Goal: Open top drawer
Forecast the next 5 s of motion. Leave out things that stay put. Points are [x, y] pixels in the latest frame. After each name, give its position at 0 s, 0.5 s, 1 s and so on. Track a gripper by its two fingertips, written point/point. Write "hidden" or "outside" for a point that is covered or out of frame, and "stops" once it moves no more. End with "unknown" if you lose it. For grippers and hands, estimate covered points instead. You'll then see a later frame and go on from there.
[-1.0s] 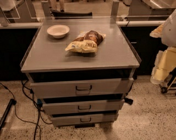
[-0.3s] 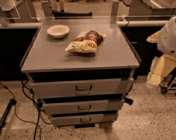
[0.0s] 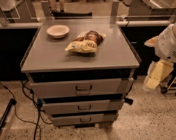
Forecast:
robot gripper: [145, 44]/[147, 89] [138, 54]/[141, 96] [135, 59]/[139, 100] [130, 67]/[136, 107] [125, 71]/[130, 111] [120, 74]/[125, 113] [114, 78]/[119, 115] [116, 78]/[121, 116] [117, 77]/[121, 115] [116, 75]/[119, 112] [113, 74]/[116, 109]

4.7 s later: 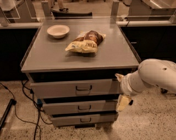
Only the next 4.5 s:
gray drawer with metal handle: [82, 87] [82, 87] [82, 87] [82, 87] [82, 87] [82, 87] [82, 87] [82, 87] [82, 89] [82, 93]
robot gripper: [115, 75]/[119, 111] [113, 74]/[115, 107] [110, 73]/[112, 104] [108, 73]/[110, 102] [108, 73]/[111, 102] [108, 74]/[111, 103] [109, 75]/[113, 104] [110, 76]/[114, 105] [111, 79]/[118, 107] [113, 82]/[122, 110]

